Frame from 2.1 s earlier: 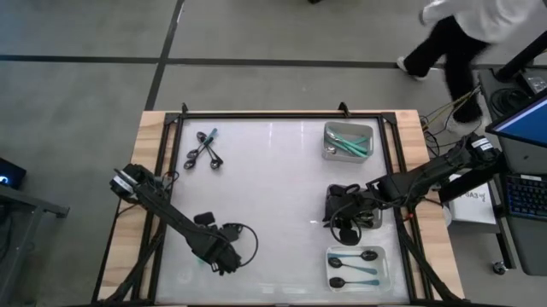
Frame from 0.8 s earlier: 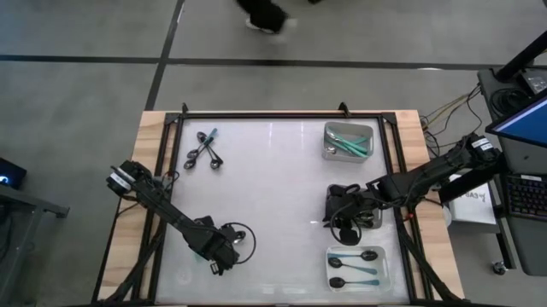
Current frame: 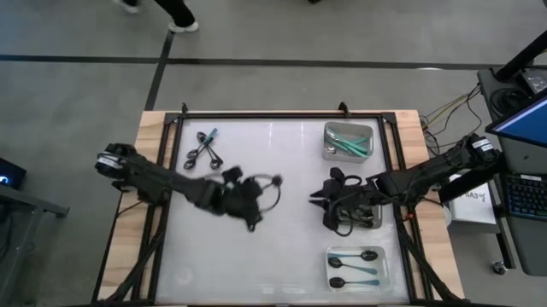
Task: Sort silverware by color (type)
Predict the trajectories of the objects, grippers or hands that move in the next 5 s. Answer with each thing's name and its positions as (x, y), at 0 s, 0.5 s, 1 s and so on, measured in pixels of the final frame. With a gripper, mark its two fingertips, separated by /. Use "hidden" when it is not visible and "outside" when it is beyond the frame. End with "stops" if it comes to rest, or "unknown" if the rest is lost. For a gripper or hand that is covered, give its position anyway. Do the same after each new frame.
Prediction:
green-handled spoon with dark bowl: (260, 192) (285, 165) (290, 165) (292, 164) (294, 162) (296, 158) (296, 158) (298, 158) (300, 158) stops
robot's left gripper: (257, 191)/(258, 193) (287, 161)/(288, 163) (293, 162)/(294, 164) (294, 162)/(296, 163) (296, 161)/(297, 163) (298, 159)/(299, 161) (296, 156)/(297, 157) (297, 155)/(298, 156) (302, 159)/(303, 160) (303, 159)/(305, 161) (300, 159)/(305, 166)
robot's right gripper: (309, 202)/(310, 198) (299, 181)/(300, 177) (297, 169)/(299, 166) (296, 163)/(298, 160) (295, 158)/(297, 155) (297, 153)/(299, 151) (295, 157)/(298, 154) (302, 160)/(306, 154) (301, 152)/(307, 147) (299, 149)/(301, 148) (312, 139)/(313, 139)

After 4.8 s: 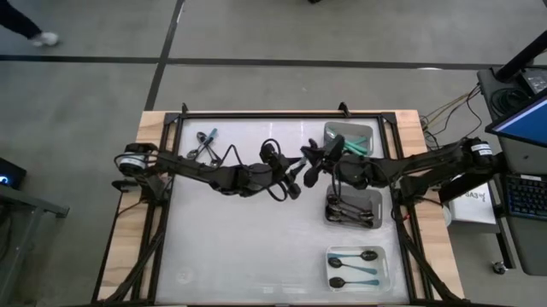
dark metal spoon: (198, 153) (198, 153) (198, 153) (198, 153) (198, 153) (198, 153) (198, 153) (199, 152) (201, 153) (214, 154) (241, 150)
robot's left gripper: (303, 159)/(305, 162) (299, 160)/(304, 168) (299, 160)/(303, 168) (286, 164)/(290, 172) (233, 159)/(236, 166) (211, 142)/(215, 146) (203, 143)/(207, 146) (198, 149)/(202, 153) (205, 151)/(205, 151) (211, 152)/(212, 152) (249, 149)/(249, 149)
robot's right gripper: (301, 147)/(302, 147) (341, 127)/(341, 126) (349, 126)/(350, 126) (343, 132)/(347, 129) (336, 139)/(340, 136) (333, 142)/(336, 138) (328, 146)/(331, 143) (326, 145)/(329, 142) (326, 145)/(329, 142) (326, 145)/(329, 142) (320, 144)/(323, 141)

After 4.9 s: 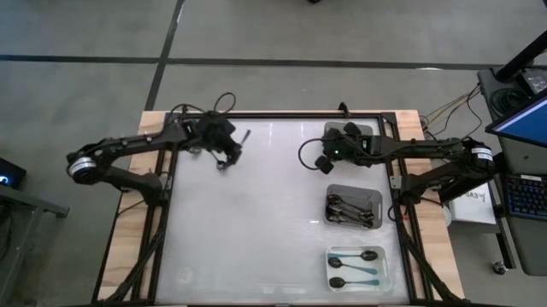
dark metal spoon: (238, 148) (256, 160) (273, 172) (282, 175) (283, 177) (284, 186) (285, 191) (285, 193) (285, 194) (287, 193) (290, 185)
robot's left gripper: (240, 147)/(240, 147) (269, 161)/(269, 161) (278, 172)/(278, 172) (287, 173)/(287, 173) (287, 176)/(287, 176) (287, 185)/(287, 185) (288, 190)/(288, 190) stops
robot's right gripper: (323, 144)/(326, 141) (297, 163)/(297, 158) (298, 161)/(298, 157) (296, 164)/(295, 159) (296, 170)/(295, 166) (298, 179)/(294, 169) (296, 184)/(291, 172) (288, 190)/(282, 179) (289, 190)/(283, 180) (286, 188)/(285, 187) (284, 183)/(284, 183)

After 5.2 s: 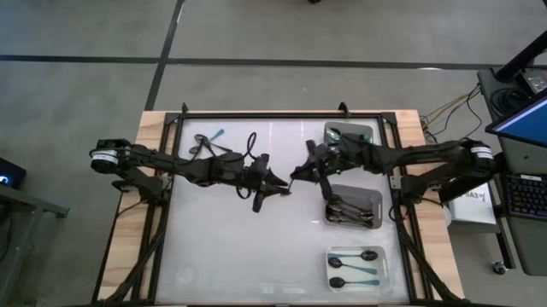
dark metal spoon: (291, 182) (326, 187) (347, 198) (348, 206) stops
dark metal spoon: (214, 156) (214, 156) (214, 156) (214, 156) (214, 156) (214, 156) (213, 156) (212, 157) (209, 158) (199, 173) (239, 173)
robot's left gripper: (288, 187)/(288, 190) (287, 186)/(287, 190) (287, 179)/(287, 183) (274, 176)/(276, 180) (251, 160)/(253, 163) (221, 151)/(224, 153) (211, 154)/(215, 155) (209, 157)/(212, 157) (210, 158)/(210, 158) (190, 172)/(190, 172) (235, 178)/(235, 178)
robot's right gripper: (290, 176)/(290, 176) (324, 179)/(324, 179) (349, 190)/(349, 190) (346, 195)/(347, 193) (327, 193)/(328, 188) (319, 191)/(320, 187) (319, 192)/(319, 188) (319, 192)/(319, 187) (319, 192)/(319, 188) (320, 192)/(320, 188) (316, 186)/(316, 182)

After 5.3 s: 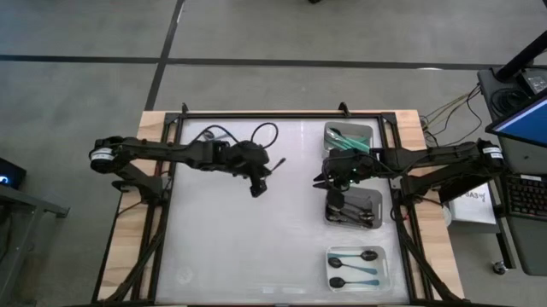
dark metal spoon: (271, 171) (283, 166) (290, 173) (290, 171) (290, 171) hidden hidden hidden (352, 210) (353, 213) (354, 216)
robot's left gripper: (270, 173)/(270, 173) (284, 167)/(284, 167) (291, 174)/(291, 174) (291, 171)/(291, 171) (293, 169)/(293, 169) (292, 170)/(292, 170) (289, 169)/(290, 173) (278, 159)/(279, 163) (263, 156)/(265, 160) (262, 156)/(263, 160) (233, 152)/(235, 155)
robot's right gripper: (313, 185)/(313, 181) (300, 178)/(300, 172) (295, 168)/(296, 159) (293, 169)/(295, 160) (286, 168)/(287, 162) (288, 165)/(288, 165) (302, 162)/(302, 162) (340, 183)/(340, 183) (358, 202)/(358, 201) (343, 193)/(343, 193) (322, 183)/(324, 178)

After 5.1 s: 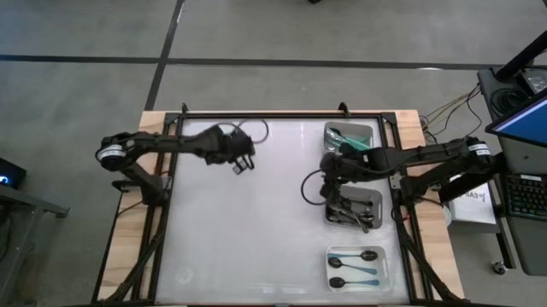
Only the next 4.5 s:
blue-handled spoon: hidden (210, 140) (210, 140) (212, 141) (220, 144) (230, 147) stops
robot's left gripper: (231, 147)/(233, 150) (216, 137)/(219, 139) (217, 134)/(220, 137) (217, 137)/(219, 138) (222, 137)/(222, 137) (243, 141)/(243, 141) (238, 142)/(238, 142) (234, 143)/(237, 147) (232, 143)/(235, 147) (234, 150)/(234, 150)

